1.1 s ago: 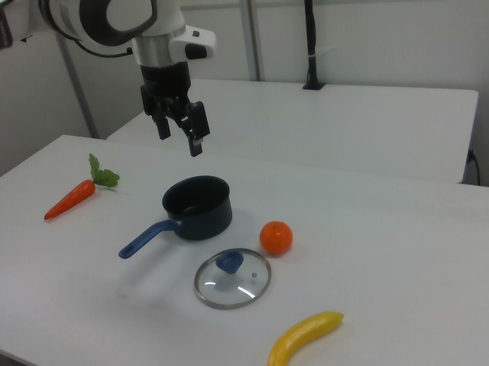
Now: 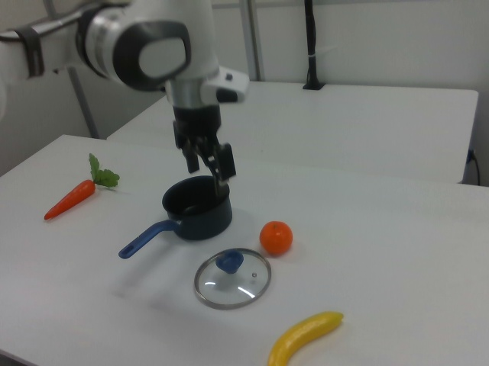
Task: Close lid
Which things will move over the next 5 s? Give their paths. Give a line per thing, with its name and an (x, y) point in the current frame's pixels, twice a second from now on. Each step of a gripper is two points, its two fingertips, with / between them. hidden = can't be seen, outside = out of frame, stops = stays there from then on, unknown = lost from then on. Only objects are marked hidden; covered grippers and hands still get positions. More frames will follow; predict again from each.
glass lid with blue knob: (232, 278) (232, 278) (232, 278) (232, 278) (233, 278) (230, 260) (225, 232) (215, 208) (203, 199) (198, 195) (194, 192)
gripper: (221, 192)/(195, 172) (241, 230)/(213, 213) (239, 259)/(211, 243) (241, 269)/(213, 255) (240, 272)/(218, 261) (239, 271)/(220, 261) (235, 233)/(215, 222) (216, 201)/(200, 192) (203, 191)/(188, 182) (196, 182)/(182, 173) (194, 186)/(180, 178)

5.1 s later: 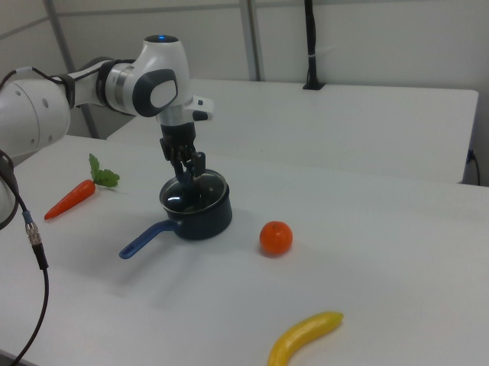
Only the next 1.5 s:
gripper: (194, 186)/(180, 178) (199, 186)/(178, 173) (184, 153)/(159, 139) (154, 158)/(123, 143)

